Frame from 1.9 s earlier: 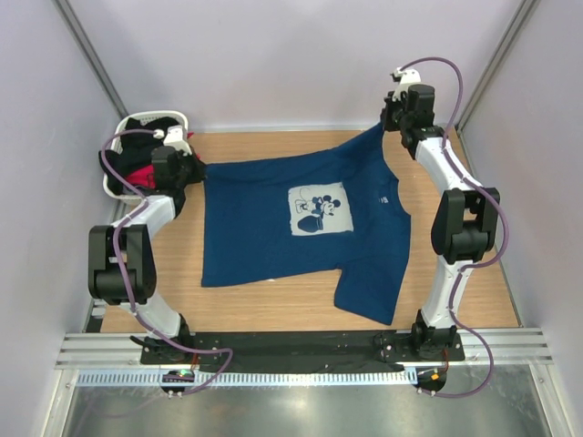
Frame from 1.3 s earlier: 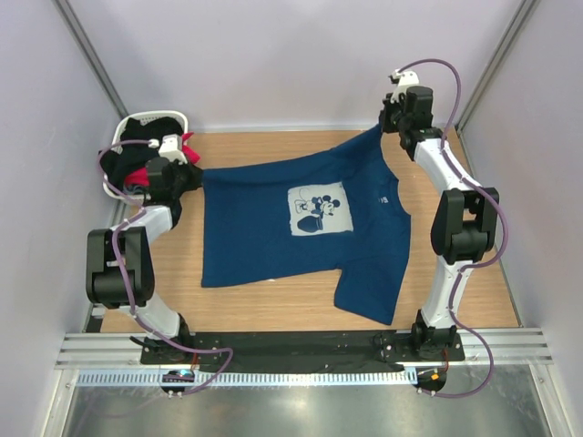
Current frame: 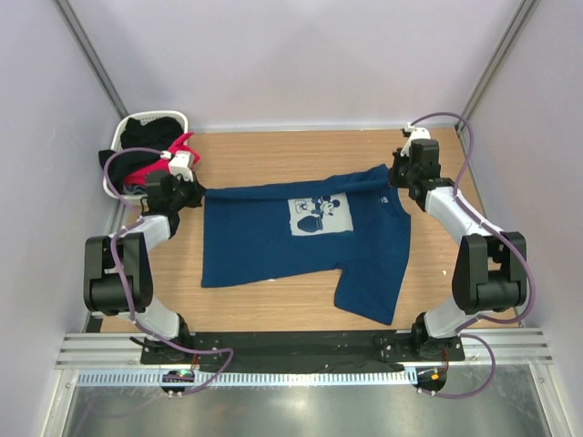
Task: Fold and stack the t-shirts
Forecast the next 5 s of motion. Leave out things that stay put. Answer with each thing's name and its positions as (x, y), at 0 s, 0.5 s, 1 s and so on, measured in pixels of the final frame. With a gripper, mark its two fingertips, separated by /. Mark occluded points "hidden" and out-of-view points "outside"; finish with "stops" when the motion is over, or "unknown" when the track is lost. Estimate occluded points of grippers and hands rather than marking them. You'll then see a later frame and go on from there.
robot's left gripper: (205, 188)/(205, 188) (207, 197)/(207, 197) (206, 196)/(206, 196) (206, 196)/(209, 197) (177, 172)/(204, 172) (223, 200)/(237, 194) (224, 207)/(241, 199) (222, 209)/(241, 201) (222, 209)/(241, 201) (223, 210)/(242, 202) (224, 202)/(243, 194)
robot's right gripper: (392, 173)/(392, 173) (394, 181)/(394, 181) (394, 195)/(394, 195) (390, 207)/(394, 207) (377, 196)/(407, 202) (368, 195)/(388, 202) (360, 200)/(373, 203) (365, 203)/(365, 203) (354, 215)/(354, 215) (342, 232)/(346, 233) (347, 189)/(369, 194)

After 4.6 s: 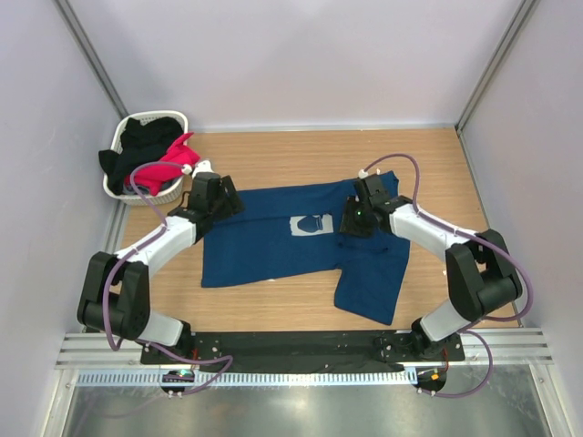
navy blue t-shirt: (312, 239) (312, 239) (312, 239) (317, 247) (318, 248) (318, 248) (321, 237) (324, 218) stops
robot's left gripper: (223, 210)/(242, 202) (228, 195)/(242, 188) (229, 203)/(239, 198) (227, 205)/(236, 200) (230, 196)/(239, 192) (235, 191)/(244, 188) (236, 187)/(244, 182) (243, 164)/(250, 159) (229, 162)/(252, 153) (209, 226)/(228, 210) (207, 247)/(219, 233)
robot's right gripper: (339, 231)/(350, 233) (352, 175)/(374, 181) (379, 183)/(396, 190) (392, 202)/(405, 208) (394, 188)/(416, 198) (384, 192)/(405, 202) (387, 183)/(407, 193) (390, 161)/(410, 170) (401, 148)/(428, 160) (397, 226)/(424, 244) (389, 256)/(409, 275)

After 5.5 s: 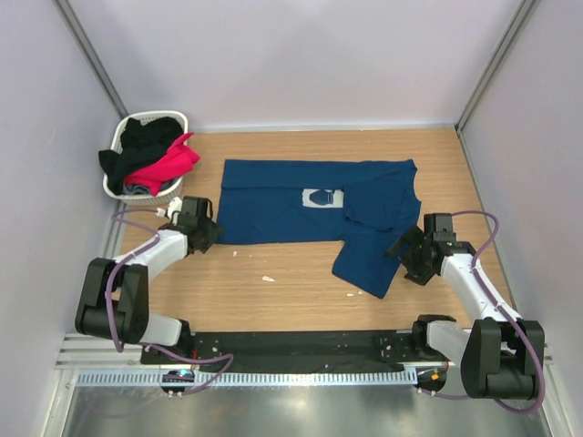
navy blue t-shirt: (324, 215) (324, 215) (324, 215) (324, 215) (324, 215) (321, 213) (317, 210) (314, 203) (312, 196) (312, 191) (312, 188)
robot's left gripper: (213, 240)/(220, 232) (215, 239)/(219, 233) (217, 236)/(217, 236) (217, 236)/(217, 236) (217, 236)/(217, 236) (217, 237)/(217, 237) (212, 243)/(212, 243) (208, 223)/(208, 223) (207, 210)/(207, 210) (207, 203)/(207, 203) (207, 194)/(207, 194)
robot's right gripper: (386, 256)/(405, 274) (378, 261)/(398, 279) (371, 273)/(393, 289) (374, 281)/(392, 295) (376, 289)/(389, 300) (378, 292)/(381, 294) (380, 248)/(380, 248) (387, 203)/(387, 203) (386, 162)/(386, 162) (387, 155)/(387, 155) (387, 150)/(387, 150)

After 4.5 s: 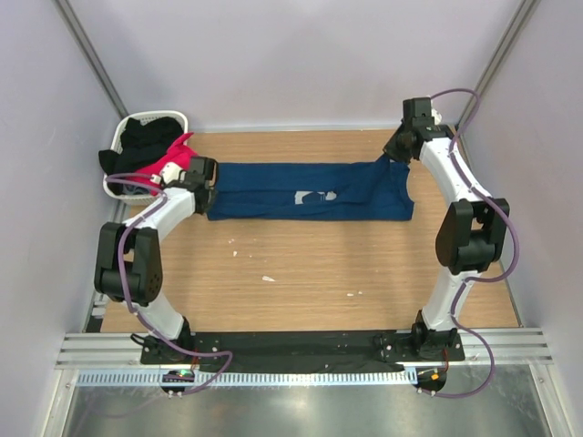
robot's left gripper: (207, 202)/(207, 202) (207, 194)/(207, 194) (208, 190)/(208, 190) (209, 188)/(209, 188) (210, 188)/(210, 188) (201, 189)/(220, 170) (213, 183)/(239, 168) (211, 221)/(229, 209) (207, 221)/(220, 210) (210, 214)/(219, 206) (213, 208)/(213, 208)
robot's right gripper: (387, 154)/(387, 154) (387, 150)/(387, 150) (388, 147)/(388, 147) (386, 151)/(386, 151) (384, 156)/(384, 156) (371, 147)/(392, 160) (377, 171)/(402, 184) (390, 196)/(410, 207) (400, 202)/(417, 212) (403, 205)/(418, 215) (407, 212)/(411, 215)

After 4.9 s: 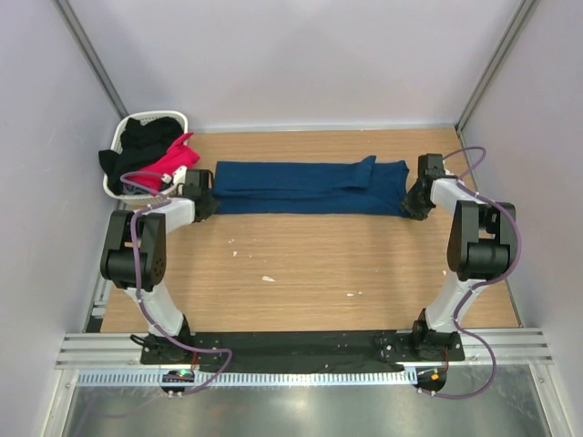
navy blue t-shirt: (312, 188) (311, 198) (311, 219) (313, 228) stops
robot's left gripper: (213, 208)/(213, 208) (210, 215)/(210, 215) (202, 245)/(202, 245) (184, 237)/(208, 218) (197, 227)/(220, 209) (200, 227)/(224, 210) (201, 228)/(224, 210) (202, 228)/(226, 211) stops
robot's right gripper: (405, 211)/(412, 216) (415, 214)/(415, 214) (420, 242)/(420, 242) (419, 217)/(443, 232) (391, 212)/(414, 224) (381, 228)/(399, 235) (360, 195)/(381, 204) (362, 191)/(380, 198) (379, 227)/(390, 232) (375, 223)/(379, 225) (353, 191)/(358, 194)

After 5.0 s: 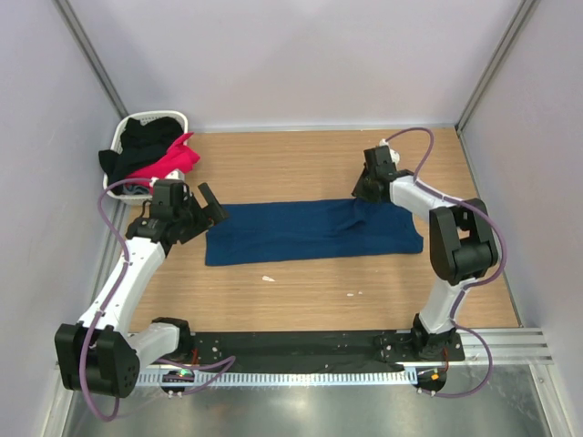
robot's left gripper: (203, 230)/(228, 214) (207, 230)/(232, 215) (209, 231)/(234, 216) (207, 231)/(232, 217) (210, 230)/(236, 216) (295, 195)/(320, 199) (335, 191)/(351, 196) (348, 201)/(349, 202) (344, 209)/(344, 209) (344, 205)/(344, 205) (343, 204)/(343, 204)
robot's right gripper: (354, 194)/(359, 196) (363, 202)/(378, 210) (367, 232)/(377, 236) (350, 198)/(361, 203) (332, 182)/(350, 190) (380, 158)/(401, 172) (380, 169)/(400, 183) (359, 181)/(377, 193) (351, 177)/(366, 185) (361, 184)/(372, 190) (368, 186)/(380, 192)

